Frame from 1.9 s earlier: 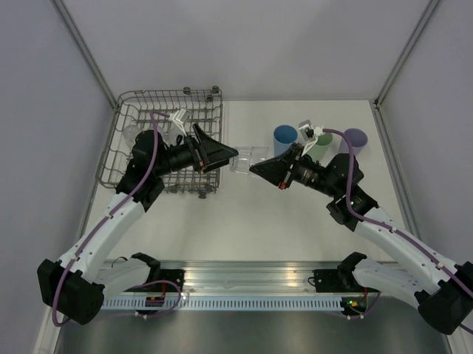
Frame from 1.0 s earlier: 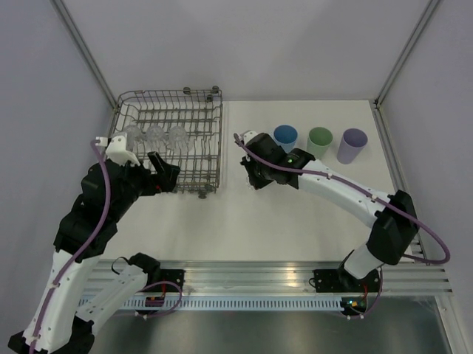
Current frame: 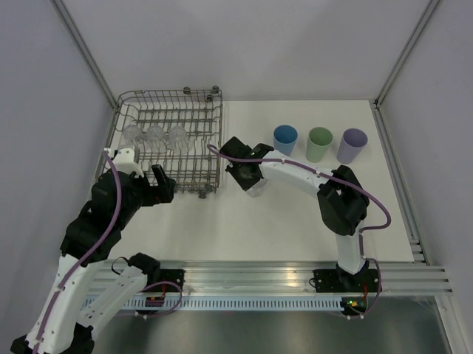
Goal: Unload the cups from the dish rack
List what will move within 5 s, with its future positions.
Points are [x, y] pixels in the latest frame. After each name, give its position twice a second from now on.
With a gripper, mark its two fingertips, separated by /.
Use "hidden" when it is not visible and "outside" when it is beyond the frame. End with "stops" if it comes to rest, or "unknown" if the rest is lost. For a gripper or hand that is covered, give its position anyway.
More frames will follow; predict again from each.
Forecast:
clear plastic cup: [178, 139] [178, 139] [178, 139] [178, 139] [178, 139] [178, 139] [178, 139] [178, 139] [178, 139] [179, 122] [199, 124]
robot's left gripper: [146, 182]/[174, 180] [147, 181]/[175, 179] [147, 163]/[175, 154] [160, 138]/[187, 130] [163, 127]/[187, 122] [167, 128]/[189, 125] [168, 136]/[190, 134] [169, 138]/[187, 137] [170, 138]/[187, 137] [168, 122]/[185, 120] [184, 123]/[198, 118]
robot's right gripper: [247, 187]/[250, 185] [244, 178]/[252, 171] [258, 165]/[283, 153] [273, 181]/[298, 170] [276, 188]/[300, 176] [275, 190]/[298, 177] [274, 191]/[297, 178] [275, 192]/[298, 179] [277, 192]/[300, 179] [277, 192]/[300, 179] [273, 188]/[295, 176]

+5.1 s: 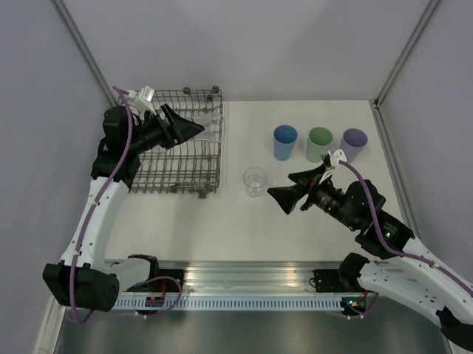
clear plastic cup: [208, 128] [224, 151] [237, 174] [240, 179] [247, 176] [275, 170] [292, 177] [290, 181] stops
robot's left gripper: [192, 131]/[202, 127] [216, 156]/[215, 153] [228, 174]/[224, 174] [231, 179]/[228, 179] [226, 167]/[230, 167] [171, 164]/[195, 164] [148, 181]/[176, 180] [150, 184]/[177, 183] stops
robot's right gripper: [268, 188]/[287, 175] [256, 187]/[267, 173] [250, 188]/[254, 176] [243, 187]/[244, 185] [251, 183]/[251, 183] [273, 178]/[273, 178] [284, 184]/[284, 184] [280, 187]/[280, 187] [280, 189]/[280, 189] [279, 188]/[281, 186] [276, 185]/[283, 181]

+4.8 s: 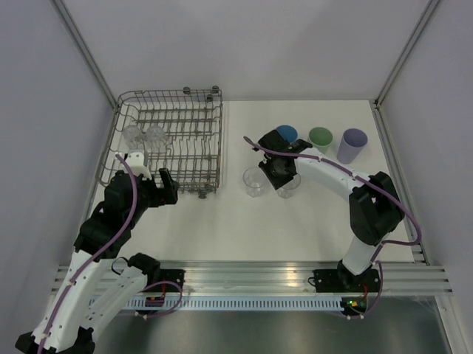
clear plastic cup: [156, 138] [156, 138] [156, 138] [156, 138] [156, 138] [156, 138] [156, 138] [161, 128] [167, 116] [205, 127] [240, 156]
robot's left gripper: [150, 184]/[177, 183] [146, 172]/[174, 165] [135, 145]/[158, 130] [142, 139]/[161, 124] [142, 137]/[160, 124] [146, 140]/[164, 128] [148, 139]/[162, 130] [147, 136]/[162, 128] [147, 114]/[162, 104] [194, 128]/[201, 118] [236, 157]/[235, 149]
robot's right gripper: [276, 188]/[281, 185] [272, 172]/[296, 160] [279, 175]/[302, 165] [273, 187]/[292, 174] [273, 191]/[291, 177] [273, 192]/[290, 178] [272, 193]/[289, 178] [272, 194]/[289, 179] [273, 189]/[291, 176] [264, 183]/[277, 173] [261, 175]/[269, 167]

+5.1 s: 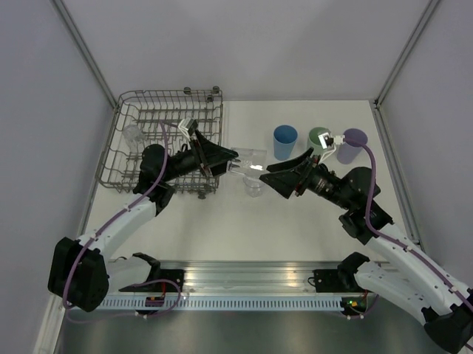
clear plastic cup: [247, 163] [251, 170] [267, 169] [306, 163] [321, 179] [321, 182] [318, 184] stops
robot's left gripper: [240, 162]/[238, 154] [245, 169]/[242, 161] [244, 167]/[245, 157] [203, 160]/[220, 156] [169, 174]/[194, 174] [160, 186]/[186, 185] [157, 186]/[184, 185] [157, 186]/[184, 185] [158, 186]/[184, 185] [151, 179]/[178, 172] [138, 156]/[160, 140]
robot's right gripper: [261, 175]/[267, 167] [260, 173]/[261, 173] [267, 175]/[267, 175] [304, 169]/[304, 169] [314, 181]/[314, 181] [312, 183]/[312, 183] [308, 184]/[308, 184] [307, 185]/[308, 185] [307, 184]/[310, 183] [302, 166]/[329, 160] [288, 172]/[309, 164]

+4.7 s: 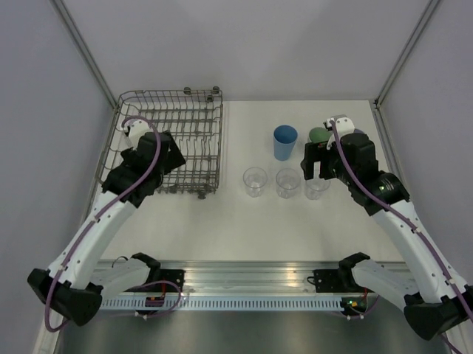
clear plastic cup: [134, 137] [134, 137] [134, 137] [134, 137] [134, 137] [133, 136] [131, 123] [138, 134] [175, 145] [214, 158] [243, 169]
robot's left gripper: [150, 166]/[175, 154] [130, 151]/[149, 133] [123, 142]/[140, 125] [122, 138]/[141, 125] [123, 137]/[138, 128] [123, 136]/[137, 128] [115, 122]/[129, 112] [124, 132]/[137, 121] [156, 139]/[165, 126] [212, 160]/[216, 149] [231, 168]/[235, 158]
robot's right gripper: [302, 164]/[329, 158] [279, 177]/[297, 167] [272, 181]/[288, 173] [273, 181]/[288, 172] [272, 182]/[286, 172] [271, 182]/[285, 171] [269, 180]/[283, 172] [269, 177]/[280, 171] [270, 170]/[274, 168] [270, 173]/[274, 171] [258, 184]/[260, 181]

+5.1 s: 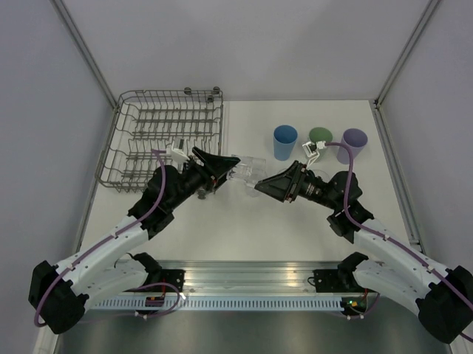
clear plastic cup: [247, 170] [253, 174] [259, 169] [295, 154] [340, 170] [350, 180] [351, 185] [349, 187] stops
robot's left gripper: [235, 168]/[238, 159] [241, 173]/[244, 163] [240, 174]/[244, 160] [205, 164]/[220, 155] [169, 185]/[194, 185] [157, 194]/[184, 194] [155, 194]/[182, 194] stops
robot's right gripper: [256, 185]/[258, 182] [258, 178]/[259, 176] [262, 174]/[262, 174] [290, 158]/[290, 158] [331, 171]/[331, 171] [341, 179]/[341, 179] [341, 183]/[341, 183] [338, 184]/[339, 184] stops

